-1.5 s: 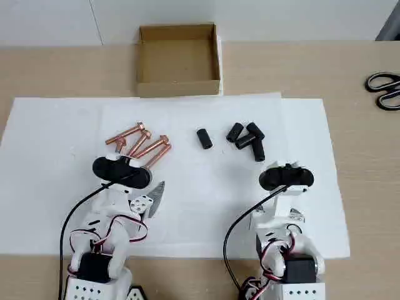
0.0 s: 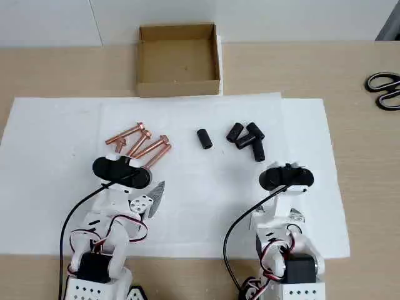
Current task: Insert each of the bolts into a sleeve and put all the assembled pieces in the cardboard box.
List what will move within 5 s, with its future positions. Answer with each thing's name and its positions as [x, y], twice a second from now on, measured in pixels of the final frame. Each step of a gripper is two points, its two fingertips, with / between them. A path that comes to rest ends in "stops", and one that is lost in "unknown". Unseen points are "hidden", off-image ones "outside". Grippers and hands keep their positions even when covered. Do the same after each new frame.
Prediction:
left gripper: [130, 172]/[164, 181] [130, 172]/[164, 181] [130, 172]/[164, 181] [130, 172]/[164, 181] [111, 171]/[148, 176] [90, 167]/[130, 168] [82, 163]/[123, 161] [85, 158]/[124, 155] [88, 154]/[125, 150] [91, 154]/[127, 150] [92, 156]/[127, 153]
right gripper: [271, 170]/[278, 169] [271, 170]/[278, 169] [271, 170]/[278, 169] [271, 170]/[278, 169] [283, 169]/[291, 168] [320, 165]/[331, 173] [312, 158]/[328, 168] [265, 150]/[282, 153] [218, 141]/[236, 138] [197, 139]/[217, 133] [195, 142]/[215, 136]

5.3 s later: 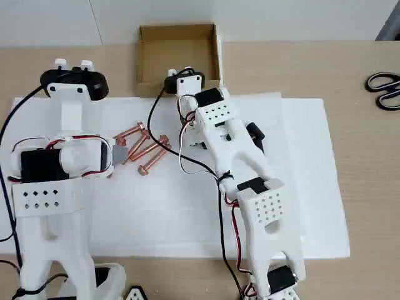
black sleeve: [204, 139] [202, 141] [213, 156] [223, 169] [222, 172] [223, 172] [226, 171] [229, 170] stops
left gripper: [92, 156]/[127, 153] [92, 156]/[127, 153] [92, 156]/[127, 153] [92, 156]/[127, 153] [92, 156]/[127, 153] [94, 161]/[129, 159] [95, 158]/[126, 157] [96, 155]/[122, 154] [101, 150]/[126, 149] [106, 149]/[129, 148] [112, 151]/[127, 151]
right gripper: [195, 145]/[214, 137] [196, 141]/[209, 137] [207, 155]/[220, 151] [216, 169]/[229, 164] [215, 171]/[228, 167] [216, 171]/[229, 167] [219, 171]/[232, 166] [221, 170]/[235, 165] stops

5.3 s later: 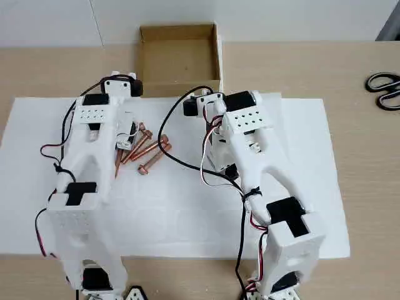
copper bolt: [119, 157] [121, 142] [123, 126] [126, 110] [163, 123] [166, 127] [169, 133] [170, 139] [171, 144] [173, 153] [185, 165]
left gripper: [116, 151]/[126, 151] [117, 135]/[128, 135] [118, 120]/[131, 118] [119, 104]/[134, 102] [156, 115]/[172, 113] [161, 119]/[176, 117] [163, 124]/[178, 123] [165, 131]/[180, 128] [166, 136]/[181, 133] [166, 145]/[182, 143] [170, 162]/[193, 166]
right gripper: [222, 170]/[236, 165] [224, 161]/[238, 155] [226, 152]/[240, 146] [227, 142]/[242, 136] [206, 160]/[220, 153] [187, 175]/[200, 166] [179, 180]/[192, 171] [179, 180]/[191, 171] [179, 182]/[191, 173] [177, 182]/[190, 173] [182, 180]/[195, 170]

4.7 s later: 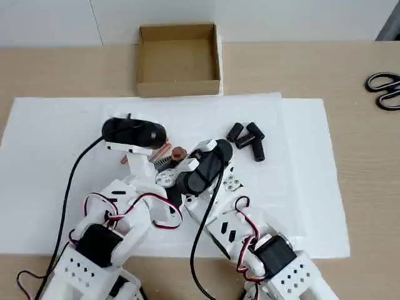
black sleeve: hidden hidden hidden hidden [229, 89] hidden hidden hidden [196, 70] stops
copper bolt: [179, 164] [189, 166] [194, 167] hidden [219, 77] [198, 56] hidden hidden [195, 67] stops
left gripper: [173, 157]/[187, 156] [168, 165]/[196, 172] [144, 167]/[182, 173] [103, 167]/[142, 161] [90, 170]/[127, 160] [89, 169]/[127, 159] [89, 169]/[126, 158] [89, 169]/[126, 158] [90, 172]/[127, 162] [90, 174]/[128, 164] [90, 176]/[128, 166]
right gripper: [178, 182]/[191, 173] [185, 178]/[197, 168] [201, 167]/[214, 159] [220, 131]/[235, 124] [212, 82]/[226, 77] [191, 59]/[202, 54] [181, 59]/[193, 54] [184, 56]/[206, 48] [229, 62]/[253, 59] [237, 100]/[261, 97] [245, 138]/[268, 136]

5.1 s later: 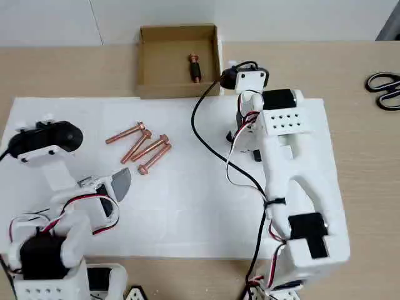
black sleeve: [258, 151] [258, 151] [258, 151] [259, 151] [259, 151] [234, 147] [228, 157] [222, 167] [226, 170] [226, 159] [234, 153]
left gripper: [92, 177]/[129, 167] [93, 179]/[130, 169] [93, 179]/[130, 169] [93, 179]/[130, 169] [93, 179]/[130, 169] [93, 179]/[130, 169] [93, 179]/[130, 169] [93, 179]/[130, 169] [93, 179]/[130, 169] [90, 157]/[129, 154] [108, 147]/[140, 154]
right gripper: [242, 144]/[266, 142] [239, 148]/[262, 145] [251, 148]/[273, 147] [251, 152]/[270, 150] [252, 151]/[266, 149] [226, 147]/[241, 143] [221, 157]/[235, 152] [215, 166]/[229, 162] [219, 168]/[233, 164] [220, 158]/[233, 154] [227, 152]/[241, 149]

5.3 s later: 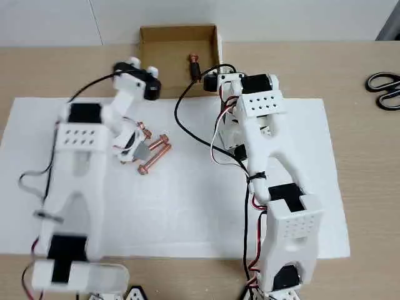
copper bolt: [151, 148] [151, 148] [151, 148] [151, 148] [151, 148] [151, 148] [151, 148] [152, 148] [152, 148] [149, 139] hidden
left gripper: [122, 144]/[148, 157] [130, 133]/[152, 145] [138, 134]/[157, 145] [139, 135]/[156, 144] [145, 139]/[160, 149] [148, 142]/[162, 152] [149, 142]/[162, 152] [151, 142]/[161, 152] [152, 143]/[159, 150] [150, 131]/[158, 137] [126, 116]/[136, 122]
right gripper: [233, 150]/[247, 147] [233, 150]/[247, 147] [233, 150]/[247, 147] [233, 150]/[247, 147] [233, 150]/[247, 147] [233, 150]/[247, 147] [233, 150]/[247, 147] [233, 150]/[247, 147] [233, 150]/[247, 147] [234, 146]/[248, 142] [244, 131]/[259, 127]

